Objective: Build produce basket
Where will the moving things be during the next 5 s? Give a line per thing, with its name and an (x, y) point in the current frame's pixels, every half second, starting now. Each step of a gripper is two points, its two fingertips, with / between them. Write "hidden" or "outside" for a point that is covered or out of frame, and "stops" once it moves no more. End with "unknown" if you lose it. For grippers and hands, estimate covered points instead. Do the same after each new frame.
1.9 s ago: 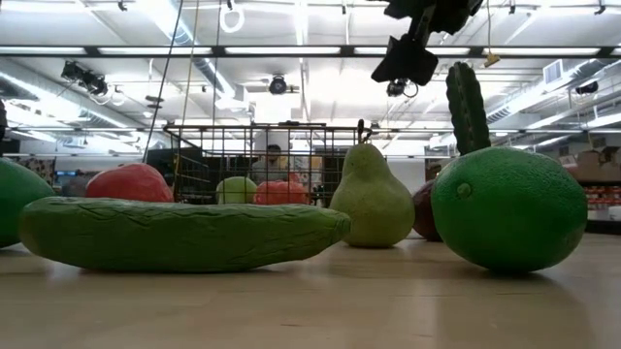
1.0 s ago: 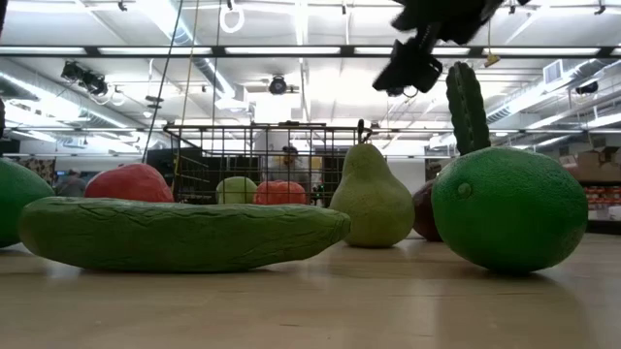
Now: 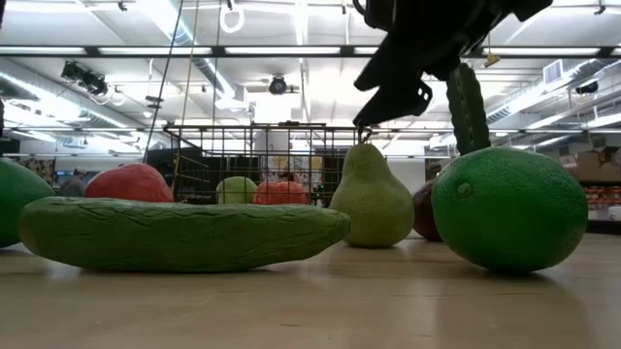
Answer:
green pear: (372, 197) (372, 197) (372, 197) (372, 197) (372, 197) (370, 197) (365, 189) (344, 159) (313, 116) (304, 133) (310, 191)
red ribbed tomato: (280, 201) (280, 201) (280, 201) (280, 201) (280, 201) (280, 201) (280, 201) (280, 201) (280, 201) (272, 200) (258, 199)
robot's right gripper: (360, 89)/(358, 125) (363, 103)/(361, 119) (358, 98)/(356, 112) (356, 111)/(354, 125) (356, 127)/(355, 139) (352, 138)/(352, 147) (350, 139)/(350, 141) (302, 50)/(302, 52) (282, 35)/(283, 36) (298, 72)/(299, 74) (296, 71)/(306, 83)

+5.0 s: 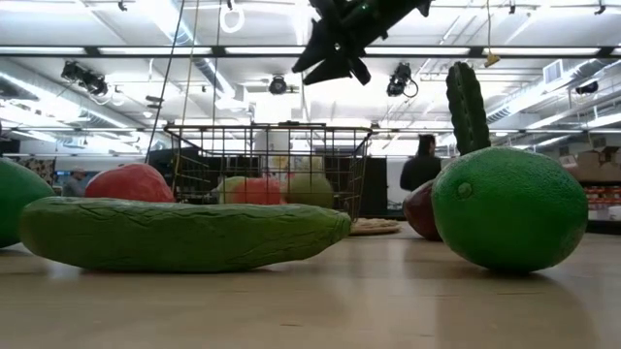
green pear: (310, 191) (298, 192) (292, 192) stops
green cucumber: (183, 235) (183, 235) (183, 235) (183, 235) (183, 235) (183, 235) (183, 235) (196, 235) (205, 236) (230, 234) (215, 231)
red ribbed tomato: (258, 199) (249, 199) (244, 199) stops
robot's left gripper: outside outside outside (155, 5)/outside outside outside (207, 120)/(203, 52) (203, 216)/(199, 199) (210, 236)/(194, 232) (221, 241)/(214, 245) (248, 183)/(248, 182)
robot's right gripper: (296, 71)/(306, 83) (293, 44)/(305, 75) (323, 53)/(335, 86) (361, 60)/(375, 83) (371, 60)/(389, 84) (386, 26)/(411, 59) outside/(455, 20) outside outside outside outside

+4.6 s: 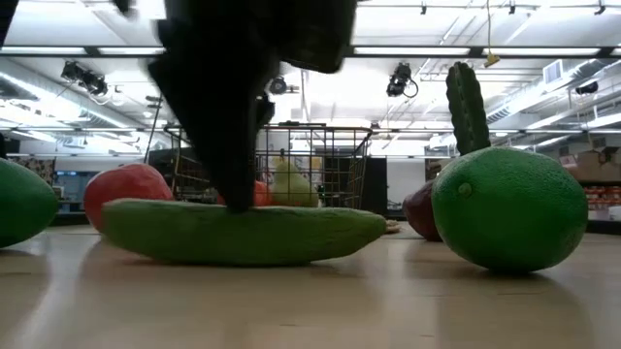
green cucumber: (242, 234) (209, 231) (218, 231) (218, 231) (219, 209) (221, 173) (285, 77) (336, 5) (316, 46) (291, 73) (283, 82)
robot's left gripper: (242, 224)/(239, 225) (260, 152)/(260, 151) (270, 66)/(277, 60) (219, 177)/(275, 170) (226, 249)/(300, 246) (210, 247)/(237, 249) (319, 105)/(347, 93) (347, 28)/(368, 13) (324, 61)/(340, 53) (297, 84)/(310, 81) (287, 96)/(300, 93)
robot's right gripper: outside outside outside/(480, 11) outside/(482, 10) outside/(491, 8) outside/(485, 10) stops

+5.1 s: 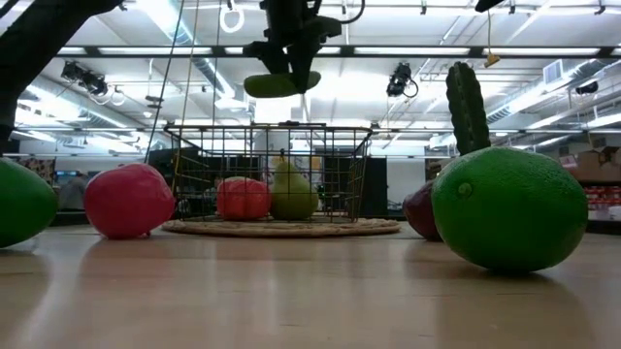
green cucumber: (281, 84) (267, 163) (298, 187) (305, 192) stops
robot's left gripper: (287, 96)/(301, 93) (278, 96)/(301, 92) (333, 29)/(356, 8) outside outside outside outside outside stops
robot's right gripper: outside/(481, 11) outside/(480, 11) outside/(497, 21) outside outside outside (593, 7)/(576, 52) outside outside outside outside

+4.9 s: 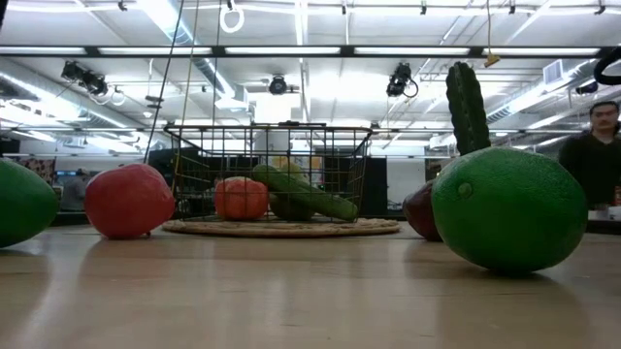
green cucumber: (305, 192) (305, 192) (305, 192) (305, 192) (305, 192) (305, 192) (305, 192) (304, 194) (304, 203) (302, 208) (302, 208)
red grape bunch: hidden hidden hidden (591, 90) (440, 55) (355, 67) (337, 90) (339, 139) (336, 199) stops
red ribbed tomato: (241, 199) (241, 199) (241, 199) (241, 199) (241, 199) (241, 199) (241, 199) (240, 199) (232, 199) stops
robot's right gripper: outside outside outside outside (413, 39)/(416, 49) (342, 49)/(345, 58) (329, 80)/(333, 87) (329, 83)/(338, 98) (323, 72)/(341, 103) (340, 29)/(351, 71) outside/(363, 37)

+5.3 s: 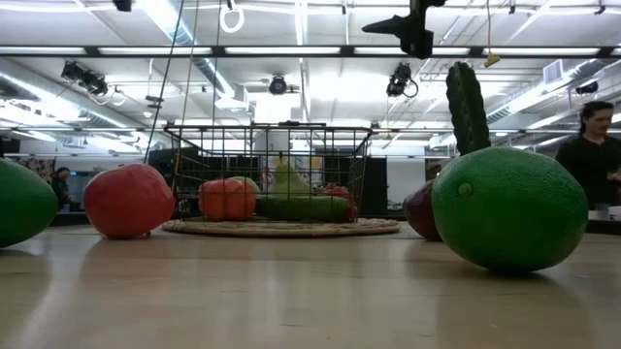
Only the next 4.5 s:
smooth green mango: (2, 203) (2, 203) (2, 203) (2, 203) (2, 203) (2, 203) (8, 204) (13, 206) (38, 184) (145, 107)
robot's left gripper: (124, 12)/outside (34, 21)/(30, 2) outside outside outside outside outside/(23, 181) outside/(29, 192) (15, 183)/(66, 165) (131, 109)/(176, 66)
robot's right gripper: outside/(365, 29) outside/(365, 32) outside/(364, 35) outside/(365, 35) outside/(365, 34) outside/(368, 36) outside/(368, 36) outside/(369, 36) outside/(368, 34) outside/(374, 17)

